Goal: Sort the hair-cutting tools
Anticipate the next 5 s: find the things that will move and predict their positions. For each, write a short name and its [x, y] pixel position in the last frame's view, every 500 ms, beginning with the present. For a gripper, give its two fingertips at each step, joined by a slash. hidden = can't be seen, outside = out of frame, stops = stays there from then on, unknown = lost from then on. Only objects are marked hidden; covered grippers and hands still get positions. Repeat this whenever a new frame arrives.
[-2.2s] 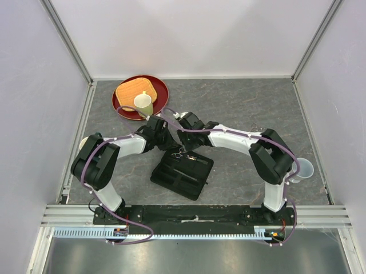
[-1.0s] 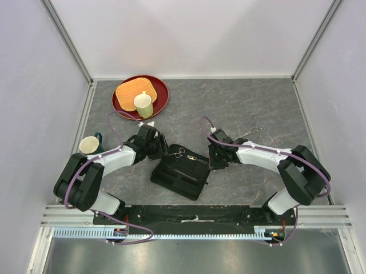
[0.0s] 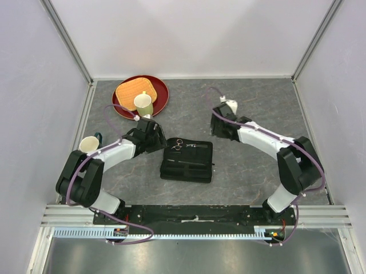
long silver scissors: hidden hidden [250, 132] [250, 131] [248, 131] [247, 130] [244, 129] [232, 130] [214, 135] [203, 138] [200, 142]
robot's left gripper: [157, 148]/[168, 144] [146, 142]/[162, 135] [147, 142]/[162, 135] [149, 142]/[164, 135] [153, 141]/[168, 134] [153, 141]/[168, 135] [161, 139]/[174, 134] [185, 139]/[195, 138] [200, 146]/[206, 147] [206, 145]/[206, 145] [202, 147]/[202, 147]
robot's right gripper: [213, 132]/[226, 134] [254, 125]/[262, 131] [256, 129]/[261, 133] [258, 128]/[258, 128] [255, 127]/[256, 128] [253, 128]/[253, 128] [253, 125]/[253, 125] [229, 126]/[229, 126] [211, 132]/[211, 132] [207, 130]/[211, 131] [206, 124]/[222, 119]

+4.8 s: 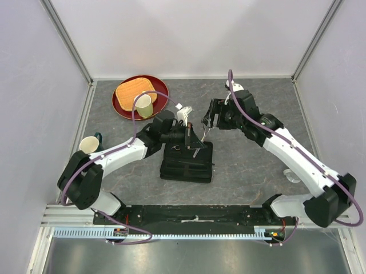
long silver scissors: [203, 139] [197, 148] [193, 157] [192, 158] [201, 147] [213, 147] [213, 149] [212, 151] [211, 152] stops
robot's left gripper: [204, 146]/[204, 146] [197, 158]/[197, 158] [191, 167]/[191, 167] [189, 164]/[190, 171] [154, 147]/[168, 144] [158, 152]/[170, 147] [162, 151]/[173, 146] [165, 151]/[174, 147] [167, 151]/[174, 148] stops
robot's right gripper: [203, 121]/[218, 121] [207, 140]/[217, 126] [201, 152]/[203, 145] [201, 154]/[201, 154] [207, 146]/[207, 146] [220, 149]/[220, 149] [218, 149]/[218, 149] [218, 153]/[218, 153] [216, 154]/[216, 154] [215, 155]/[215, 155] [213, 156]/[215, 157]

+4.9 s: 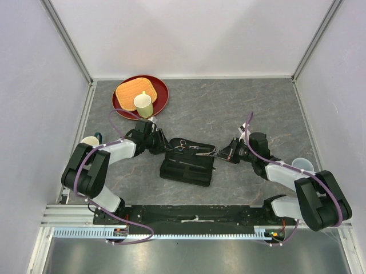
black zip tool case: [188, 162] [188, 162] [188, 162] [188, 162] [189, 162] [190, 161] [191, 161] [194, 158] [197, 154] stops
long silver scissors: [210, 154] [214, 157] [214, 158] [211, 157] [207, 155] [208, 153] [209, 153] [211, 149] [213, 145] [214, 144] [216, 144]
silver hair shears: [188, 147] [189, 147] [189, 147] [189, 147] [189, 147] [190, 146] [191, 145] [192, 143] [193, 140] stops
robot's right gripper: [214, 156]/[214, 156] [213, 154]/[226, 158] [223, 158]/[233, 160] [225, 163]/[227, 163] [221, 160]/[222, 160] [220, 158]/[221, 158] [224, 156]/[225, 156] [226, 155]/[227, 155] [227, 147]/[228, 147] [225, 144]/[238, 141] [223, 133]/[230, 133]

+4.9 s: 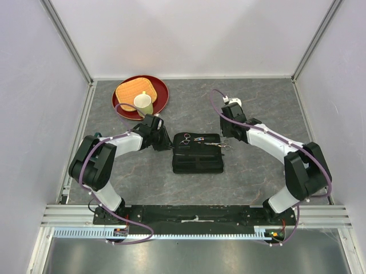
long silver scissors: [216, 144] [217, 144] [218, 145] [215, 146] [211, 147] [207, 148] stops
robot's left gripper: [170, 148]/[174, 146] [170, 148]/[173, 146] [170, 148]/[173, 146] [171, 148]/[175, 147] [174, 149]/[177, 148] [177, 150]/[179, 149] [177, 150]/[179, 149] [177, 150]/[179, 149] [177, 150]/[180, 149] [177, 150]/[184, 148] [165, 152]/[175, 148]
robot's right gripper: [224, 132]/[232, 132] [223, 140]/[227, 140] [223, 140]/[223, 140] [224, 141]/[224, 141] [220, 141]/[220, 141] [214, 143]/[214, 143] [212, 144]/[212, 144] [211, 142]/[211, 142] [205, 144]/[206, 144] [197, 138]/[210, 140] [225, 141]/[234, 143]

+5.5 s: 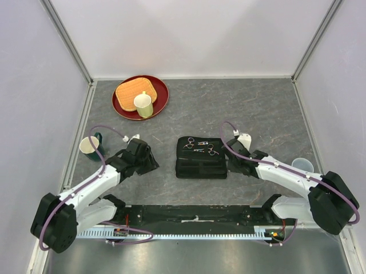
black zip tool case: [201, 158] [190, 156] [187, 154] [188, 152] stops
long silver scissors: [206, 150] [201, 151] [198, 151] [196, 152] [191, 155] hidden hidden hidden hidden hidden hidden
robot's left gripper: [151, 168]/[158, 165] [148, 176]/[154, 173] [153, 171]/[159, 168] [162, 162]/[167, 159] [168, 154]/[176, 153] [176, 150]/[184, 149] stops
robot's right gripper: [232, 166]/[232, 167] [206, 175]/[207, 175] [192, 148]/[202, 147] [212, 140]/[216, 140] [204, 148]/[208, 148] [203, 146]/[209, 146] [194, 163]/[201, 161] [184, 183]/[191, 180] [183, 179]/[188, 178] [183, 177]/[188, 177] [186, 177]/[186, 177]

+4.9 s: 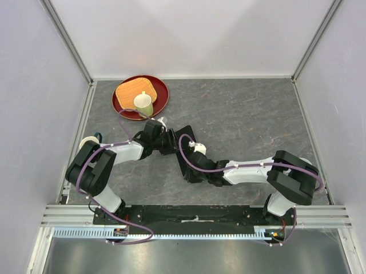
robot's left gripper: [178, 151]/[185, 149] [179, 151]/[186, 148] [179, 151]/[186, 148] [181, 151]/[187, 148] [181, 152]/[187, 149] [181, 152]/[188, 149] [173, 156]/[185, 151] [174, 155]/[187, 151] [183, 156]/[189, 153] [186, 153]/[189, 152] [186, 153]/[189, 152]
robot's right gripper: [186, 177]/[186, 177] [190, 177]/[190, 177] [192, 178]/[192, 178] [195, 181]/[200, 179] [189, 177]/[198, 174] [194, 175]/[194, 175] [195, 175]/[195, 175] [188, 175]/[188, 175] [185, 175]/[185, 175] [185, 177]/[185, 177] [190, 181]/[190, 181]

